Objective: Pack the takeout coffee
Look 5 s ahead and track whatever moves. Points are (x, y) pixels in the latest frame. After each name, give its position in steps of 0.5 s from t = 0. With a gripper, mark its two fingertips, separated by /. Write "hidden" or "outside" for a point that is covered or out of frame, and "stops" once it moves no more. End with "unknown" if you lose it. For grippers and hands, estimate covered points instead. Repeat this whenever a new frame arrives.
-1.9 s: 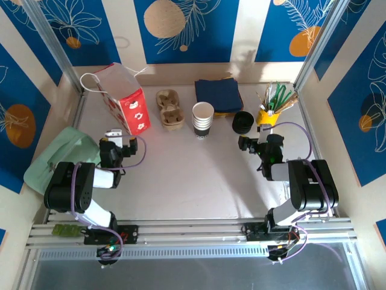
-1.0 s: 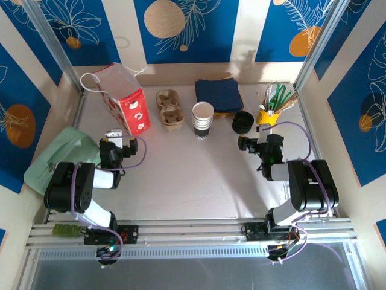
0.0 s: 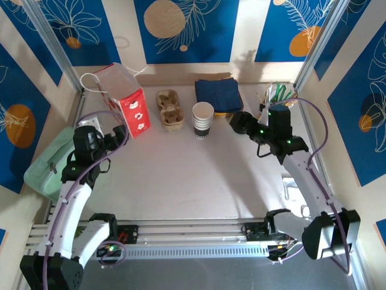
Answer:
green paper cup: (203, 115) (203, 115) (203, 115) (202, 115) (202, 116) (205, 113) (207, 111) (200, 133) (193, 155) (194, 161) (194, 163)
stack of paper cups: (202, 122) (202, 122) (202, 122) (202, 122) (202, 123) (205, 124) (209, 126) stops
robot's left gripper: (101, 136)/(122, 128) (121, 140)/(139, 135) (126, 142)/(142, 137) stops
robot's right gripper: (233, 121)/(248, 130) (207, 110)/(224, 114) (210, 109)/(221, 111) (211, 112)/(218, 113) (213, 112)/(215, 113) (214, 113)/(215, 113) (221, 105)/(221, 105) (223, 106)/(224, 106) (206, 146)/(206, 146) (207, 154)/(207, 154) (205, 157)/(206, 156)

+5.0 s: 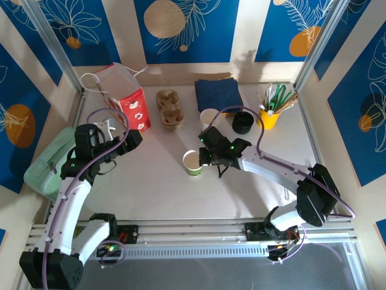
robot's right gripper: (205, 157)/(206, 157) (203, 158)/(210, 157) (209, 143)/(220, 143) (245, 126)/(259, 132) (246, 127)/(258, 134) (248, 124)/(259, 130) (248, 120)/(256, 126) (248, 121)/(254, 126) stops

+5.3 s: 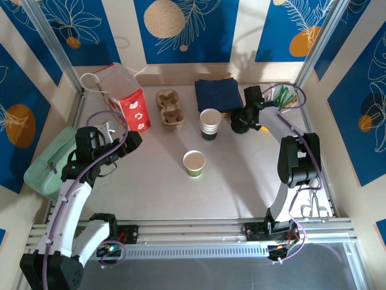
black cup lid: (241, 117) (239, 109) (218, 119) (194, 135) (189, 138) (186, 140) (185, 140) (182, 138) (175, 141) (171, 148) (171, 150)
robot's left gripper: (127, 146)/(141, 137) (126, 146)/(141, 137) (147, 142)/(161, 141) (171, 142)/(180, 143) (177, 140)/(183, 139) (179, 140)/(183, 139) (180, 140)/(182, 140) (176, 137)/(177, 136) (167, 141)/(168, 140) (165, 151)/(166, 149) (165, 154)/(166, 151)
robot's right gripper: (248, 121)/(251, 122) (250, 112)/(253, 113) (226, 121)/(229, 122) (203, 134)/(206, 135) (199, 138)/(201, 138) (196, 140)/(199, 140) (192, 139)/(197, 139) (194, 144)/(204, 138) (196, 161)/(204, 145) (189, 167)/(192, 151) (184, 161)/(186, 150)

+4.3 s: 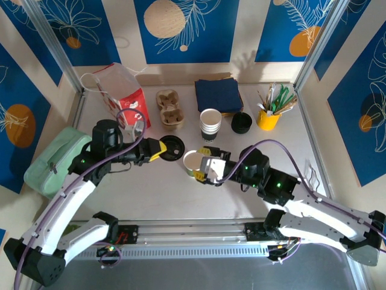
black cup lid: (171, 148) (171, 149) (172, 150) (171, 151) (170, 149) (169, 151) (171, 156) (173, 157) (189, 141) (200, 156) (197, 159)
robot's left gripper: (164, 150)/(166, 148) (165, 152)/(166, 150) (165, 154)/(166, 152) (165, 153)/(166, 151) (165, 153)/(166, 151) (161, 155)/(166, 146) (145, 152)/(155, 144) (120, 152)/(136, 144) (122, 153)/(139, 145) (127, 152)/(143, 144) (128, 152)/(144, 144)
robot's right gripper: (194, 169)/(198, 152) (184, 163)/(186, 150) (184, 161)/(185, 150) (182, 157)/(183, 151) (182, 156)/(183, 152) (182, 156)/(182, 155) (183, 160)/(183, 159) (185, 160)/(185, 160) (200, 146)/(200, 146) (208, 157)/(208, 157) (205, 160)/(205, 160)

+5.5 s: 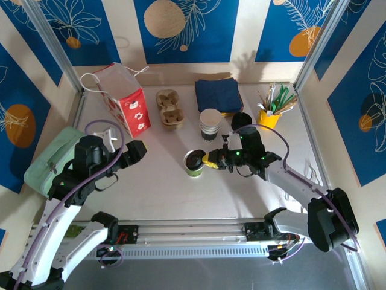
robot's left gripper: (128, 153)/(144, 145) (129, 154)/(145, 145) (130, 153)/(145, 145) (130, 153)/(145, 144) (130, 153)/(146, 145) (131, 154)/(146, 145) (134, 155)/(150, 146) (154, 154)/(168, 149) (173, 157)/(187, 155) (179, 156)/(191, 155) (180, 158)/(191, 157)
robot's right gripper: (204, 160)/(205, 160) (205, 160)/(206, 162) (205, 162)/(206, 164) (205, 162)/(207, 164) (205, 163)/(207, 165) (204, 163)/(207, 166) (205, 162)/(211, 166) (207, 156)/(215, 160) (203, 156)/(212, 160) (201, 156)/(209, 159) (200, 156)/(208, 159)

